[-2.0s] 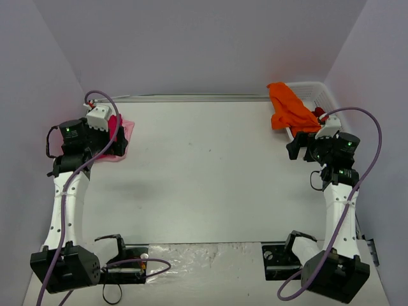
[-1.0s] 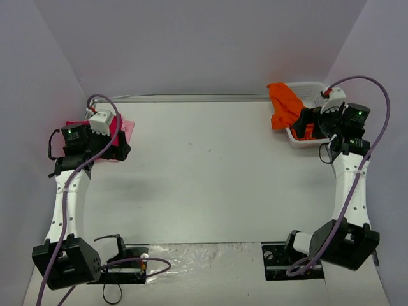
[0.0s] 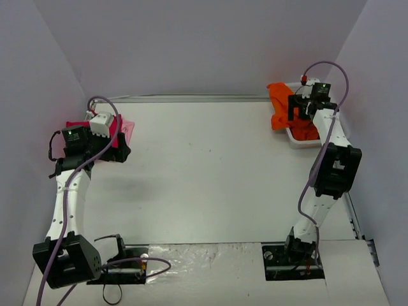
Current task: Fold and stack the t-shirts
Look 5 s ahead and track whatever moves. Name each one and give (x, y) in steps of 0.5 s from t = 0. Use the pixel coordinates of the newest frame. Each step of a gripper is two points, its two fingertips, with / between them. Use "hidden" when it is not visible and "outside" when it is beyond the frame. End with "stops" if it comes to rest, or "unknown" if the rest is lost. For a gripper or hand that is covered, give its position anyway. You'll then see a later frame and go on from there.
orange t-shirt: (293, 113) (293, 112) (296, 111) (306, 110) (253, 117) (225, 170) (224, 173) stops
robot's left gripper: (108, 146)/(129, 149) (109, 147)/(129, 150) (109, 149)/(129, 152) (110, 149)/(129, 152) (110, 149)/(130, 152) (109, 149)/(129, 152) (117, 152)/(135, 156) (113, 153)/(132, 156) (116, 155)/(135, 159) (133, 161)/(150, 167) (122, 159)/(140, 163)
robot's right gripper: (290, 116)/(311, 115) (297, 125)/(308, 124) (304, 122)/(305, 122) (322, 86)/(322, 86) (267, 82)/(267, 82) (243, 131)/(258, 114) (244, 161)/(257, 146) (228, 185)/(234, 168) (224, 197)/(228, 182) (227, 190)/(232, 176) (219, 197)/(221, 184)

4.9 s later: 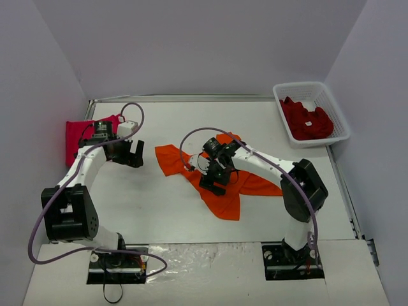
orange t-shirt: (224, 173) (224, 173) (223, 173) (215, 175) (207, 174) (203, 170) (199, 166) stops
robot's left gripper: (124, 159)/(143, 164) (121, 158)/(140, 163) (121, 158)/(140, 163) (118, 156)/(137, 161) (115, 156)/(135, 160) (115, 156)/(135, 160) (116, 156)/(136, 160) (118, 156)/(137, 160) stops
robot's right gripper: (218, 195)/(221, 181) (220, 196)/(223, 187) (221, 190)/(221, 190) (202, 187)/(202, 187) (194, 141)/(194, 141) (198, 127)/(198, 127) (173, 152)/(176, 139) (200, 148)/(203, 138) (225, 130)/(232, 123) (222, 141)/(228, 134) (223, 143)/(225, 141)

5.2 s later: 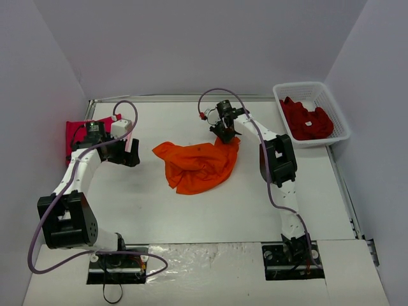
orange t-shirt: (198, 164) (206, 165) (214, 166) (220, 169) (225, 174) (228, 178) (228, 178) (228, 178) (228, 178) (226, 179) (224, 179)
robot's left gripper: (121, 158)/(139, 162) (121, 158)/(139, 162) (122, 158)/(140, 162) (124, 158)/(142, 163) (136, 160)/(153, 167) (165, 156)/(174, 159) (182, 158)/(189, 159) (189, 160)/(195, 163) (192, 165)/(192, 165) (182, 170)/(182, 170) (180, 172)/(180, 172)
robot's right gripper: (224, 142)/(224, 142) (231, 140)/(231, 140) (255, 135)/(255, 135) (270, 169)/(270, 169) (266, 183)/(273, 170) (262, 176)/(269, 166) (261, 174)/(269, 165) (263, 172)/(270, 164) (263, 167)/(270, 159) (240, 157)/(245, 154) (231, 169)/(233, 166)

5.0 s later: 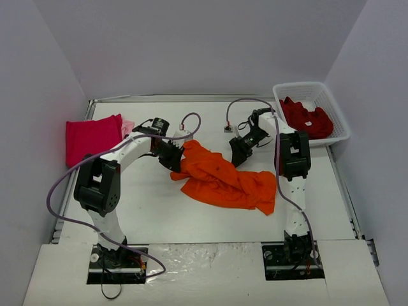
orange t-shirt: (224, 179) (225, 177) (223, 170) (213, 160) (206, 169) (206, 170) (206, 169) (206, 169) (210, 163) (207, 166) (215, 172)
robot's left gripper: (180, 172)/(180, 172) (179, 173)/(179, 173) (170, 159)/(170, 159) (157, 148)/(157, 148) (155, 167)/(155, 167) stops
robot's right gripper: (231, 169)/(233, 167) (223, 178)/(223, 178) (239, 146)/(239, 146) (251, 156)/(254, 152) (254, 168)/(258, 161) (234, 155)/(237, 149) (226, 165)/(228, 160) (231, 162)/(231, 162) (252, 138)/(252, 138) (270, 162)/(270, 162) (275, 177)/(282, 167)

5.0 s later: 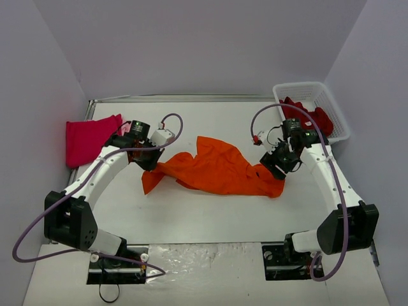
robot's right gripper: (275, 177)/(282, 167) (251, 160)/(254, 155) (241, 159)/(243, 157) (242, 162)/(244, 160) (242, 163)/(242, 163) (254, 160)/(254, 160) (263, 185)/(266, 180) (248, 164)/(250, 161) (244, 164)/(247, 161) (246, 167)/(246, 167) (249, 159)/(249, 159)

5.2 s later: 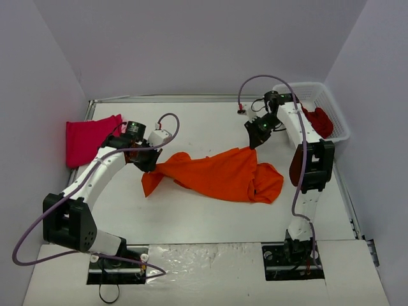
robot's left gripper: (154, 169)/(154, 169) (152, 158)/(152, 158) (157, 174)/(157, 174) (176, 189)/(177, 192) (160, 188)/(164, 198) (146, 194)/(149, 204) (145, 196)/(147, 204) (151, 189)/(153, 196) (150, 194)/(152, 200) (149, 197)/(151, 203) (149, 196)/(151, 204)
robot's right gripper: (250, 148)/(250, 148) (258, 135)/(258, 135) (264, 144)/(264, 144) (264, 146)/(264, 146) (264, 147)/(264, 147) (265, 146)/(265, 146) (266, 146)/(266, 146) (266, 147)/(266, 147) stops

